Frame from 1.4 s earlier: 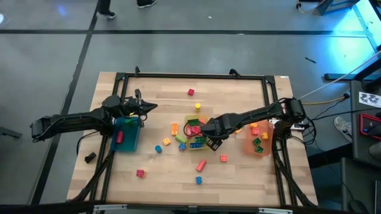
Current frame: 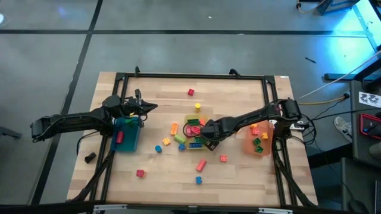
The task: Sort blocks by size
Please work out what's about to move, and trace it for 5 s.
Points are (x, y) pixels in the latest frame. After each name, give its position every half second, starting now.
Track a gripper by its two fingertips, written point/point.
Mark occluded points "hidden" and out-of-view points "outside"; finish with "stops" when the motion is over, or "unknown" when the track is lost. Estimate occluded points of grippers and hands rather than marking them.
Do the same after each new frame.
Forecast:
robot's left gripper: (158, 106)/(158, 106) (158, 106)/(158, 106) (158, 106)/(158, 106) (158, 106)/(158, 106) (159, 110)/(158, 116) (162, 134)/(160, 141) (160, 144)/(157, 150) (160, 145)/(157, 151) (162, 147)/(160, 151) (157, 136)/(157, 141) (125, 123)/(128, 128)
robot's right gripper: (214, 139)/(219, 134) (219, 141)/(222, 137) (217, 134)/(220, 129) (196, 134)/(199, 126) (208, 128)/(209, 120) (215, 111)/(217, 103) (215, 111)/(217, 103) (215, 111)/(217, 103) (214, 111)/(217, 103) (223, 112)/(224, 104) (231, 118)/(234, 110)

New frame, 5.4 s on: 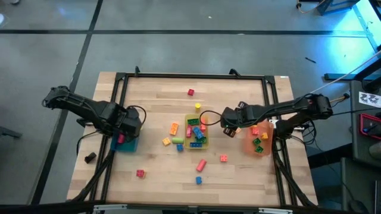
long yellow brick: (235, 127) hidden hidden hidden hidden hidden hidden hidden (201, 117) stops
robot's left gripper: (126, 122)/(130, 128) (134, 123)/(138, 130) (136, 123)/(140, 130) (136, 123)/(140, 130) (137, 122)/(141, 129) (155, 124)/(157, 131) (166, 122)/(169, 129) (168, 122)/(173, 127) (169, 122)/(174, 127) stops
robot's right gripper: (229, 122)/(233, 115) (232, 123)/(237, 118) (229, 126)/(234, 121) (231, 127)/(236, 122) (230, 129)/(234, 125) (216, 123)/(218, 119) (200, 125)/(202, 119) (199, 123)/(201, 117) (197, 119)/(200, 113) stops

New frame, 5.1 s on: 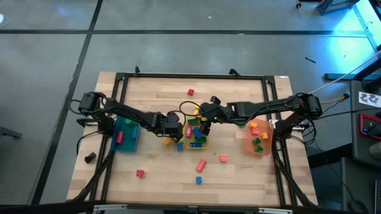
long yellow brick: (201, 117) (194, 119) (194, 119) (193, 119) (193, 119) (193, 119) (192, 121) stops
robot's left gripper: (171, 123)/(176, 128) (173, 123)/(178, 128) (167, 115)/(172, 121) (164, 114)/(168, 120) (165, 114)/(169, 120) (165, 114)/(169, 120) (165, 114)/(169, 120) (165, 114)/(169, 120) (169, 114)/(173, 119) (176, 117)/(180, 121) (173, 121)/(177, 126)
robot's right gripper: (196, 117)/(199, 111) (196, 120)/(198, 115) (195, 121)/(197, 115) (195, 120)/(197, 115) (195, 120)/(197, 115) (195, 121)/(197, 115) (192, 123)/(196, 113) (194, 124)/(198, 113) (206, 120)/(208, 108) (220, 107)/(225, 96) (219, 112)/(224, 101)

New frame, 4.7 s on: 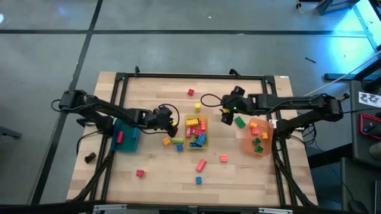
long orange brick: hidden hidden hidden hidden hidden (194, 118) (195, 119) (198, 120) (201, 121) stops
robot's left gripper: (174, 119)/(178, 124) (172, 124)/(177, 128) (173, 125)/(177, 128) (180, 122)/(183, 126) (193, 119)/(195, 123) (196, 116)/(198, 121) (196, 116)/(198, 121) (198, 118)/(200, 123) (198, 114)/(201, 119) (198, 103)/(201, 110) (196, 96)/(199, 102)

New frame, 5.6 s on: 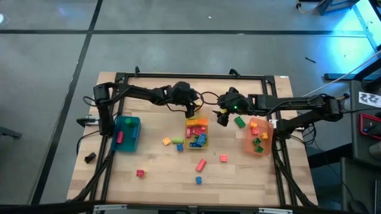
yellow cylinder: (198, 107) (198, 107) (196, 108) (178, 105) hidden hidden hidden hidden hidden (129, 135) (130, 134)
robot's left gripper: (199, 99)/(200, 106) (199, 101)/(200, 108) (198, 102)/(199, 109) (181, 90)/(186, 95) (162, 98)/(169, 101) (155, 104)/(161, 106) (162, 105)/(165, 107) (133, 118)/(137, 120) (120, 127)/(125, 130) (121, 125)/(126, 129) (137, 122)/(141, 125)
robot's right gripper: (213, 111)/(217, 100) (213, 110)/(218, 99) (213, 110)/(218, 99) (213, 110)/(218, 99) (214, 111)/(219, 100) (215, 111)/(219, 100) (217, 110)/(222, 99) (226, 113)/(232, 103) (235, 110)/(243, 102) (236, 118)/(244, 111) (236, 125)/(243, 117)

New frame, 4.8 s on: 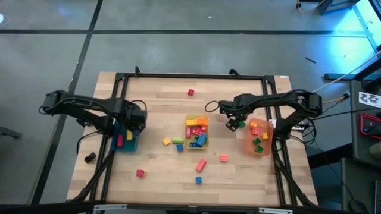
long green brick: (240, 122) (240, 122) (240, 121) (228, 115) (214, 124) (200, 133) (193, 138) stops
robot's left gripper: (127, 122)/(132, 126) (148, 121)/(151, 125) (158, 119)/(160, 124) (162, 118)/(164, 123) (164, 121)/(165, 127) (167, 127)/(168, 133) (166, 144)/(166, 150) (148, 165)/(147, 171) (140, 168)/(140, 173) stops
robot's right gripper: (236, 124)/(243, 116) (237, 126)/(243, 118) (237, 122)/(240, 118) (224, 117)/(226, 113) (198, 131)/(200, 125) (194, 140)/(196, 131) (204, 138)/(202, 128) (210, 135)/(207, 124) (209, 134)/(207, 124) (207, 132)/(205, 122) (207, 132)/(205, 122)

